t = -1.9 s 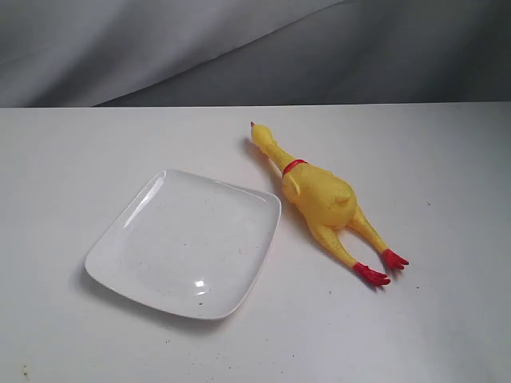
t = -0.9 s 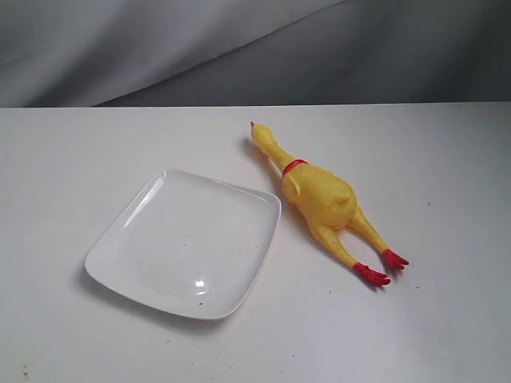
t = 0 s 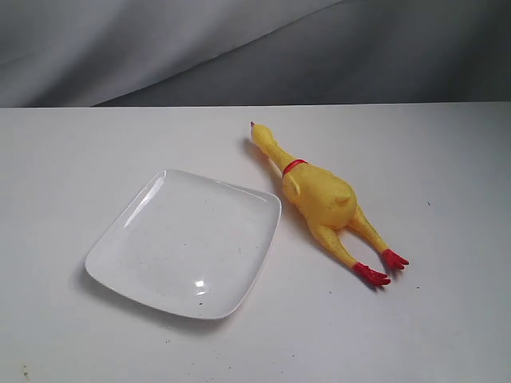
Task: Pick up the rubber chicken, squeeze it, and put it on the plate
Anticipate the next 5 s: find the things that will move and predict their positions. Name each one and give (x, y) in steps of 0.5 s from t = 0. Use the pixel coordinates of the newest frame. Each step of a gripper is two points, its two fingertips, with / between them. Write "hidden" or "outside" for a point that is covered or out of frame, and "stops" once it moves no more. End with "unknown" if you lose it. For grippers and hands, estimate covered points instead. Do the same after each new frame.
yellow rubber chicken: (321, 199) (321, 199) (321, 199) (321, 199) (321, 199) (323, 166) (326, 118) (283, 124) (258, 142) (237, 159) (234, 174)
robot's left gripper: outside outside outside outside outside outside outside outside outside outside (86, 145)/(116, 277)
robot's right gripper: outside (464, 141)/(464, 141) (375, 234)/(401, 210) (358, 223)/(380, 201) (354, 237)/(375, 216) (361, 229)/(367, 223) (383, 146)/(389, 140) (372, 164)/(377, 155) (337, 189)/(341, 179) (335, 188)/(339, 179) (328, 190)/(332, 182)

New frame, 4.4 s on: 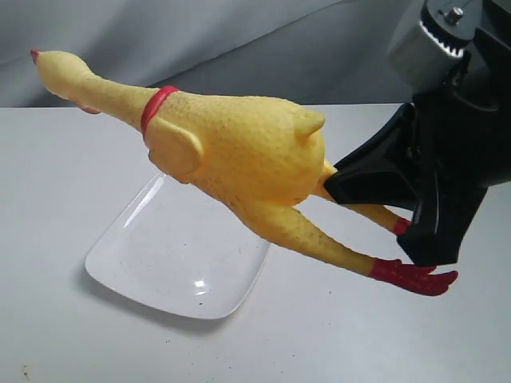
yellow rubber chicken: (238, 156) (235, 171) (232, 185) (224, 192) (218, 198) (220, 203) (221, 202) (219, 199) (220, 207) (216, 198) (217, 210)
robot's left gripper: outside (37, 136)/(83, 278) (154, 133)/(172, 258) (195, 163)/(199, 251) (183, 138)/(189, 239) (200, 168)/(203, 218) (192, 112)/(211, 241) (198, 152)/(206, 209) (198, 165)/(203, 221) (195, 142)/(206, 233) (198, 181)/(201, 228)
robot's right gripper: (335, 188)/(339, 179) (328, 186)/(332, 177) (332, 221)/(335, 212) (315, 224)/(319, 216) (311, 231)/(314, 223) stops

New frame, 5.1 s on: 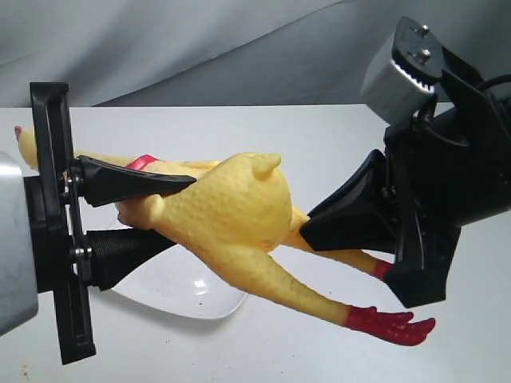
yellow rubber chicken: (217, 214) (216, 194) (216, 192) (221, 161) (213, 155) (208, 213) (217, 226) (218, 229) stops
robot's left gripper: (198, 181)/(200, 227) (178, 98)/(210, 238) (188, 146)/(198, 192) (124, 48)/(186, 195) outside outside outside outside stops
robot's right gripper: (310, 233)/(312, 226) (309, 230)/(311, 223) (307, 226)/(310, 219) (303, 205)/(306, 199) (287, 178)/(291, 174) (254, 226)/(258, 222) (252, 260)/(282, 228) (292, 84)/(292, 84) outside outside outside

